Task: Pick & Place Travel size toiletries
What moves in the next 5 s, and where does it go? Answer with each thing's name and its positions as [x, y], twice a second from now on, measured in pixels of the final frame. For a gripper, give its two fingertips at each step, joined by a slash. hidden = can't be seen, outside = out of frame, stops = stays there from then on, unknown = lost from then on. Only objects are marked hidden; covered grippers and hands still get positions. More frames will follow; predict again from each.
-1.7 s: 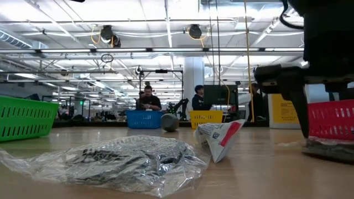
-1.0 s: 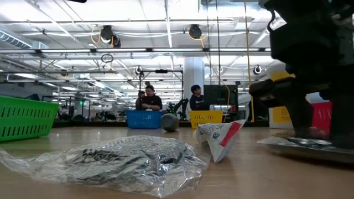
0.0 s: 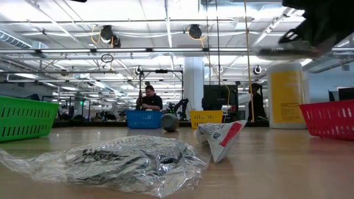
round black brush in plastic bag: [287, 51] [327, 77] [341, 92] [347, 100] [349, 106] [350, 111] stops
robot's left gripper: outside outside outside [147, 32]/[163, 12] [162, 62]/[177, 49] [163, 95]/[178, 87] [165, 115]/[181, 109] [163, 118]/[179, 113] [172, 114]/[187, 108] [172, 116]/[191, 108] [169, 118]/[195, 106]
robot's right gripper: [309, 63]/[309, 63] outside outside outside outside [353, 23]/[343, 38] [336, 29]/[329, 42] [334, 28]/[326, 41] [329, 29]/[323, 41] stops

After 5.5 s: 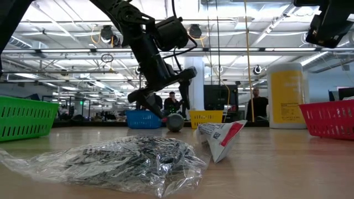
gray bottle: [175, 122] [175, 122] [176, 122] [177, 122] [183, 97] [196, 55] [199, 45] [199, 46] [198, 49] [198, 50] [205, 71]
robot's left gripper: [164, 119]/[189, 109] [162, 132]/[189, 124] [163, 133]/[180, 129] [167, 134]/[182, 130] [179, 108]/[192, 100] [192, 65]/[202, 53] [194, 57]/[204, 44] [195, 56]/[205, 43] [194, 57]/[204, 45] [195, 61]/[207, 44] [187, 75]/[203, 48]
robot's right gripper: [325, 31]/[318, 43] [321, 30]/[315, 42] [320, 34]/[314, 45] [316, 36]/[311, 47] [289, 19]/[285, 32] [244, 27]/[249, 44] [222, 32]/[233, 60] [202, 33]/[213, 61] [205, 41]/[209, 53] [205, 41]/[209, 53] [210, 60]/[215, 70]

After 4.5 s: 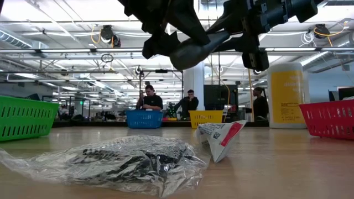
gray bottle: [198, 50] [205, 71] [202, 78] [204, 76] [207, 88] [208, 104] [209, 119] stops
robot's left gripper: [195, 61]/[207, 44] [187, 75]/[203, 48] [159, 55]/[170, 34] [134, 43]/[140, 28] [135, 46]/[142, 32] [137, 46]/[142, 33] [137, 46]/[143, 33] [133, 42]/[141, 22] [133, 42]/[139, 12] [124, 84]/[111, 52] [132, 119]/[88, 110]
robot's right gripper: [205, 41]/[209, 53] [210, 60]/[215, 70] [204, 71]/[209, 78] [205, 69]/[209, 74] [211, 79]/[216, 81] [210, 95]/[215, 95] [207, 95]/[217, 96] [203, 56]/[210, 61] [210, 30]/[212, 39] [213, 25]/[214, 36] [217, 22]/[217, 34]

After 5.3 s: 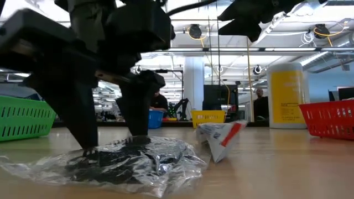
round black brush in plastic bag: [121, 164] [138, 162] [137, 162] [137, 165] [152, 169] [171, 167] [182, 141] [195, 92] [201, 44] [215, 32] [214, 36]
white toothpaste tube: [219, 138] [231, 139] [231, 139] [231, 139] [231, 139] [235, 139] [239, 138] [239, 138] [242, 138] stops
robot's left gripper: [141, 143]/[94, 148] [157, 139]/[124, 141] [146, 140]/[132, 140] [151, 139]/[114, 141] [128, 149]/[94, 148] [127, 167]/[110, 169] [121, 159]/[121, 159] [156, 45]/[156, 45] [178, 11]/[178, 11] [197, 3]/[197, 3] [200, 9]/[200, 9]
robot's right gripper: [218, 24]/[218, 36] [218, 24]/[218, 36] [218, 24]/[218, 37] [218, 23]/[218, 37] [218, 23]/[218, 37] [218, 23]/[218, 37] [221, 16]/[220, 31] outside/[238, 11] outside/[240, 18] outside/[237, 25] [236, 19]/[228, 32]

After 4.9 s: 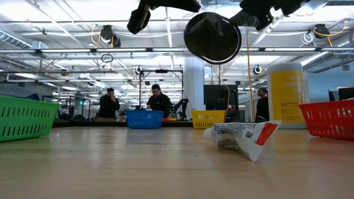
round black brush in plastic bag: [213, 37] [216, 30] [221, 33] [250, 40] [300, 44] [337, 60] [345, 86] [347, 98] [346, 99] stops
robot's left gripper: [199, 9]/[199, 9] [204, 1]/[204, 1] [203, 4]/[204, 3] [199, 11]/outside [201, 6]/outside outside outside outside [196, 5]/outside [212, 52]/[209, 45] [216, 99]/[207, 102]
robot's right gripper: [240, 12]/[229, 28] [227, 43]/[224, 50] [229, 42]/[228, 44] [264, 51]/[264, 53] [312, 36]/[312, 39] outside outside outside outside outside outside

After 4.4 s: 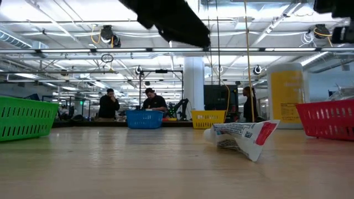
white toothpaste tube: [242, 138] [242, 138] [242, 138] [246, 139] [266, 141] [276, 143] [276, 143] [277, 137] [224, 94] [177, 65] [152, 74]
robot's left gripper: [209, 42]/[208, 33] [214, 93]/[205, 94] [218, 121]/[206, 128] [219, 128]/[203, 135] [218, 140]/[203, 146] [230, 132]/[217, 138] [228, 141]/[218, 146] [225, 139]/[223, 139] [191, 100]/[192, 99] [166, 55]/[168, 54] [142, 70]/[145, 69]
robot's right gripper: outside outside outside outside outside outside outside outside outside outside outside/[312, 3]

